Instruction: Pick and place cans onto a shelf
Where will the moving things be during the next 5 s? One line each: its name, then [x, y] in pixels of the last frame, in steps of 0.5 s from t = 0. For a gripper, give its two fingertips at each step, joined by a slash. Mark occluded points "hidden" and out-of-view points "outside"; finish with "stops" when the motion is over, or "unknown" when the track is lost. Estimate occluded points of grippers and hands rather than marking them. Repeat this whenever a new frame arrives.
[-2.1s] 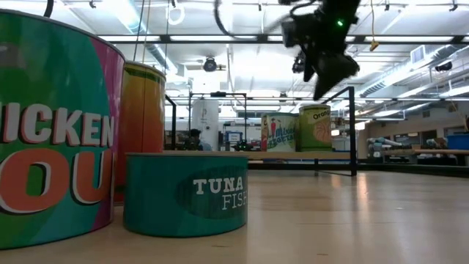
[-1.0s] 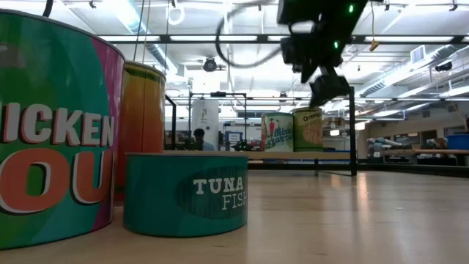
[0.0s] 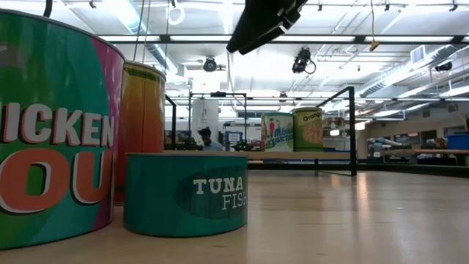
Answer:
blue cherries can: hidden hidden hidden hidden hidden [138, 74] [182, 56] [190, 44] [194, 39] stops
robot's left gripper: [56, 144]/outside [65, 158]/outside [82, 164]/[12, 156] [99, 150]/[15, 142] [93, 147]/[21, 140] [156, 104]/[139, 97] [194, 75]/[192, 70] [204, 54]/[204, 50] stops
robot's right gripper: [228, 51]/[240, 53] [224, 50]/[238, 53] [216, 38]/[230, 48] [212, 33]/[227, 45] [209, 23]/[225, 38] [198, 10]/[215, 32] [185, 14]/[201, 32] [180, 17]/[197, 34] [178, 14]/[191, 27] stops

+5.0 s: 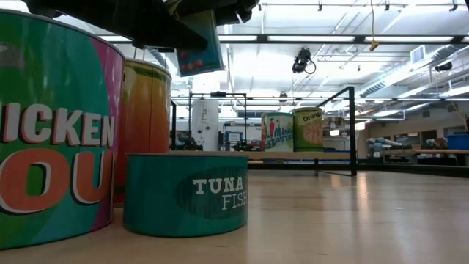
blue cherries can: [195, 37] [199, 44] [214, 71] [219, 100] [218, 125] [225, 128] [227, 128] [227, 128] [234, 129] [244, 131] [248, 131]
robot's left gripper: [204, 52]/[205, 48] [198, 54]/[199, 54] [168, 61]/[162, 64] [148, 92]/[127, 90] [128, 114]/[100, 109] [128, 113]/[99, 106] [128, 112]/[99, 106] [128, 112]/[99, 106] [126, 114]/[93, 108] stops
robot's right gripper: [180, 16]/[192, 28] [185, 24]/[197, 34] [202, 46]/[211, 50] [205, 95]/[214, 97] [204, 113]/[215, 114] [217, 123]/[228, 121] [215, 98]/[227, 96] [203, 103]/[216, 99] [218, 120]/[227, 108] [231, 124]/[237, 111] [233, 125]/[238, 113]

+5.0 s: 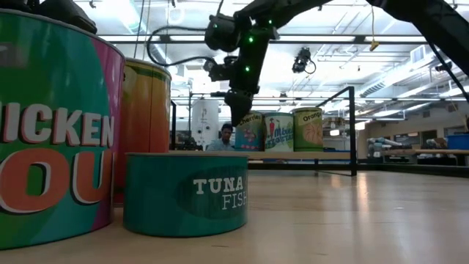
orange-red pineapple can: [122, 132] [122, 132] [122, 132] [122, 132] [122, 132] [122, 132] [121, 132] [162, 137] [173, 138] [179, 139] [187, 140]
robot's left gripper: [126, 114]/[93, 108] [126, 113]/[94, 107] [126, 113]/[94, 107] [127, 112]/[93, 108] [124, 118]/[96, 105] [115, 131]/[66, 105] [117, 152]/[50, 128] [151, 147]/[124, 134] [152, 143]/[122, 126] [139, 145]/[82, 119] [153, 140]/[120, 123]
robot's right gripper: [233, 125]/[238, 113] [242, 120]/[243, 105] [250, 121]/[251, 105] [239, 107]/[240, 92] [176, 27]/[191, 44] [175, 19]/[200, 47] [163, 83]/[196, 98] [188, 116]/[209, 111] [203, 126]/[220, 117] [236, 141]/[242, 121] [236, 128]/[240, 110]

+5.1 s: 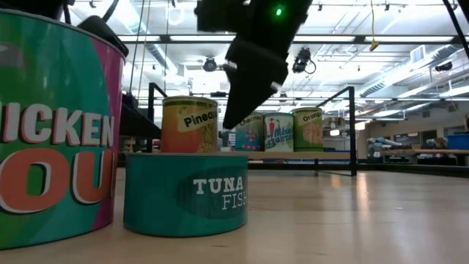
orange-red pineapple can: [189, 140] [191, 140] [194, 140] [194, 140] [194, 140] [196, 140] [204, 137] [215, 132] [231, 125] [239, 126] [245, 128]
robot's left gripper: [159, 139]/[134, 124] [168, 138]/[164, 131] [166, 142]/[161, 139] [161, 151]/[141, 143] [150, 155]/[123, 147] [139, 153]/[108, 142] [140, 151]/[109, 140] [145, 131]/[113, 112] [142, 131]/[108, 112] stops
robot's right gripper: [227, 128]/[234, 111] [210, 129]/[223, 118] [216, 123]/[228, 114] [166, 61]/[188, 73] [146, 79]/[165, 88] [166, 105]/[180, 108] [180, 127]/[193, 126] [191, 77]/[201, 79] [219, 113]/[226, 109] [227, 122]/[235, 118] [234, 116]/[242, 109]

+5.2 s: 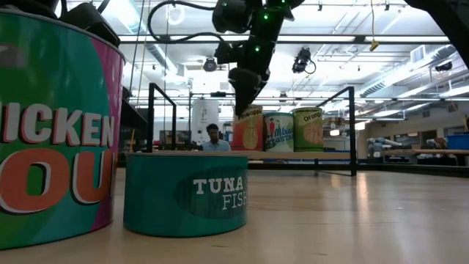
chicken soup can: [35, 131] [35, 131] [35, 131] [35, 131] [35, 131] [35, 131] [35, 130] [34, 129] [53, 121] [144, 79] [182, 102]
teal tuna fish can: [186, 194] [186, 194] [186, 194] [186, 194] [186, 194] [186, 194] [186, 194] [186, 194] [193, 194] [227, 192] [227, 192]
robot's left gripper: [143, 128]/[110, 108] [143, 128]/[110, 108] [39, 160]/outside [43, 116]/outside outside [50, 82]/outside [67, 111]/outside [112, 108]/outside [118, 114]/outside [175, 79]/[126, 43] [202, 89]/[172, 75]
robot's right gripper: [236, 114]/[244, 107] [238, 108]/[245, 98] [224, 69]/[236, 70] [195, 2]/[220, 37] outside outside/[233, 53] outside/[224, 58] outside/[222, 57] [196, 0]/[230, 62] outside/[265, 21] [217, 18]/[240, 53]

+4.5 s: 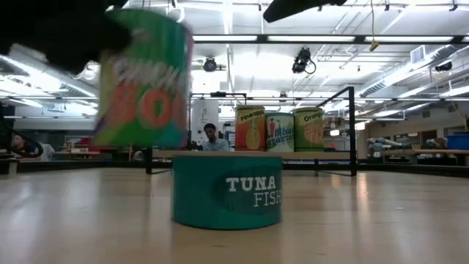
chicken soup can: [144, 79] [182, 102] [208, 137] [210, 143] [209, 145] [208, 145] [208, 145] [208, 145] [209, 145] [208, 142] [206, 135]
robot's left gripper: [175, 79]/[126, 43] [202, 89]/[172, 75] [221, 128]/[205, 120] [222, 134]/[204, 127] [210, 110]/[182, 102] [176, 90]/[140, 71] [162, 69]/[121, 38] [162, 67]/[121, 34] [160, 63]/[120, 28] [160, 65]/[121, 27] [158, 68]/[124, 24]
robot's right gripper: outside/[265, 21] [217, 18]/[240, 53] [232, 53]/[250, 71] [228, 56]/[248, 74] [205, 62]/[227, 78] [191, 85]/[212, 93] [180, 96]/[201, 105] [186, 104]/[207, 112] [191, 119]/[210, 125] [198, 124]/[213, 127] [195, 113]/[207, 119]

